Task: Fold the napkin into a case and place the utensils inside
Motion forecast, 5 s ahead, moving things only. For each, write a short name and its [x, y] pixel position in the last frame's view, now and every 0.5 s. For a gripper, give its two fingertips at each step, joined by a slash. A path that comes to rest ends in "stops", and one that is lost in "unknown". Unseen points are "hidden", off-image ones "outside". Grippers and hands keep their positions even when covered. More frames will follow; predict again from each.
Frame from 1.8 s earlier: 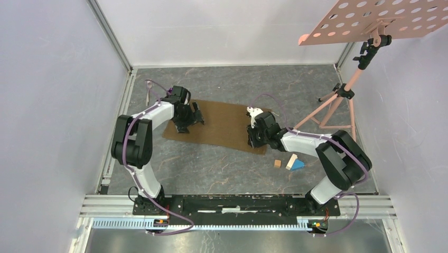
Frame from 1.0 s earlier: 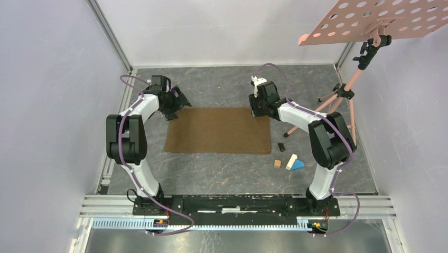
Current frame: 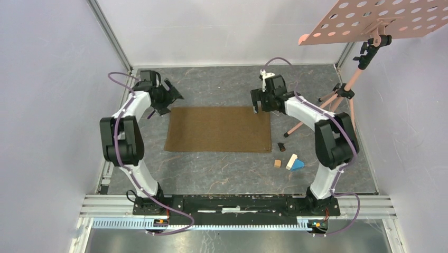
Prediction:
brown cloth napkin: [218, 130] [218, 130] [218, 130] [218, 129] [226, 129] [228, 129] [214, 131] [208, 131] stops
robot's left gripper: [172, 110]/[183, 99] [176, 101]/[191, 93] [176, 102]/[192, 95] [176, 101]/[191, 94] [176, 102]/[191, 95] [176, 103]/[192, 96] [168, 101]/[184, 93] [163, 100]/[179, 91] stops
robot's right gripper: [256, 109]/[272, 106] [263, 126]/[275, 126] [265, 131]/[273, 131] [265, 129]/[265, 129] [273, 126]/[273, 126] [274, 119]/[274, 119] [222, 128]/[222, 128] [200, 130]/[200, 130] [195, 130]/[195, 130] stops

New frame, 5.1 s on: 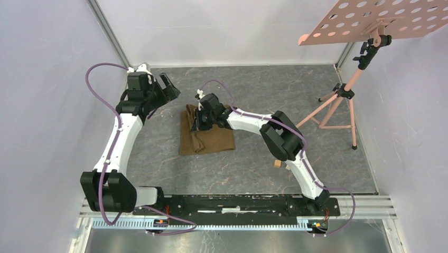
brown cloth napkin: [206, 131] [206, 131] [206, 131] [215, 130] [222, 130] [226, 135] [228, 138] stops
robot's left gripper: [163, 100]/[179, 92] [162, 101]/[178, 92] [168, 105]/[184, 97] [176, 114]/[191, 106] [190, 115]/[204, 108] [199, 133]/[212, 127] [198, 152]/[210, 146] [201, 153]/[206, 151] [202, 154]/[203, 153] stops
robot's right gripper: [192, 130]/[192, 130] [185, 130]/[192, 129] [215, 135]/[220, 133] [228, 146]/[230, 145] [245, 129]/[254, 124] [248, 142]/[258, 138] [252, 154]/[260, 152] [250, 159]/[253, 158] stops

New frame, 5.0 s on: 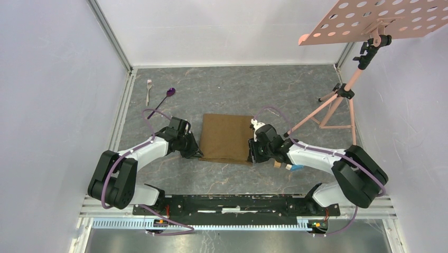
robot's right gripper: [249, 159]/[252, 158] [249, 157]/[251, 156] [250, 155]/[250, 155] [250, 155]/[250, 155] [250, 159]/[250, 159] [249, 164]/[253, 162] [242, 162]/[243, 162] [234, 161]/[241, 157] [200, 138]/[210, 135] [193, 136]/[201, 134] [191, 117]/[198, 116]

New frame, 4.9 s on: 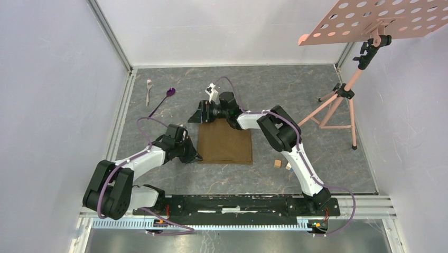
brown cloth napkin: [225, 140] [224, 141] [224, 141] [230, 136] [232, 135] [236, 138] [239, 141] stops
robot's left gripper: [201, 158]/[201, 158] [205, 147]/[209, 145] [207, 141]/[209, 140] [205, 145]/[207, 143] [204, 143]/[209, 139] [210, 158]/[215, 156] [207, 159]/[214, 156] [209, 161]/[217, 157] [210, 163]/[218, 159] [210, 167]/[219, 163] [213, 166]/[217, 165]
robot's right gripper: [190, 120]/[197, 119] [207, 107]/[216, 107] [220, 123]/[228, 123] [233, 115]/[240, 114] [239, 137]/[247, 133] [258, 156]/[261, 154] [263, 151]/[270, 151] [267, 157]/[271, 158] [268, 156]/[269, 156] [265, 153]/[265, 153] [232, 140]/[232, 140]

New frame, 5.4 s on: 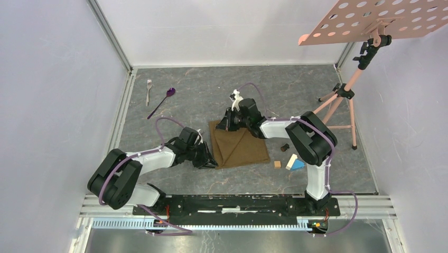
robot's left gripper: [215, 166]/[217, 165] [215, 166]/[216, 165] [211, 166]/[215, 165] [209, 164]/[217, 160] [213, 161]/[218, 160] [214, 161]/[216, 161] [215, 161]/[215, 161] [216, 161]/[216, 161] [215, 161]/[215, 161] [215, 162]/[215, 162] [211, 158]/[217, 155]
robot's right gripper: [217, 127]/[217, 127] [215, 124]/[215, 124] [214, 123]/[214, 123] [213, 122]/[213, 122] [214, 122]/[214, 122] [212, 121]/[214, 121] [228, 124]/[237, 120] [220, 150]/[225, 148] [228, 133]/[235, 132] [236, 117]/[243, 116] [239, 114]/[248, 113]

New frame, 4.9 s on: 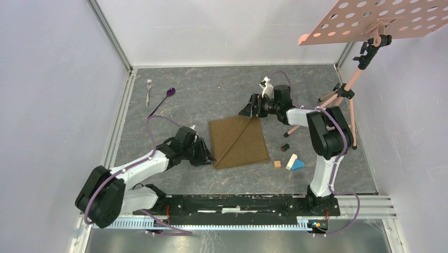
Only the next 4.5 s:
robot's left gripper: [211, 162]/[215, 160] [210, 130]/[222, 125] [206, 130]/[213, 127] [210, 129]/[211, 129] [211, 131]/[212, 130] [208, 132]/[213, 130] [198, 131]/[210, 126] [184, 137]/[197, 130] [177, 142]/[191, 133] [178, 144]/[191, 135]
robot's right gripper: [240, 114]/[249, 113] [229, 137]/[232, 136] [220, 149]/[222, 148] [223, 158]/[225, 157] [217, 163]/[218, 163] [224, 154]/[230, 149] [253, 149]/[257, 146] [234, 139]/[245, 130] [215, 158]/[221, 151] [217, 160]/[222, 155]

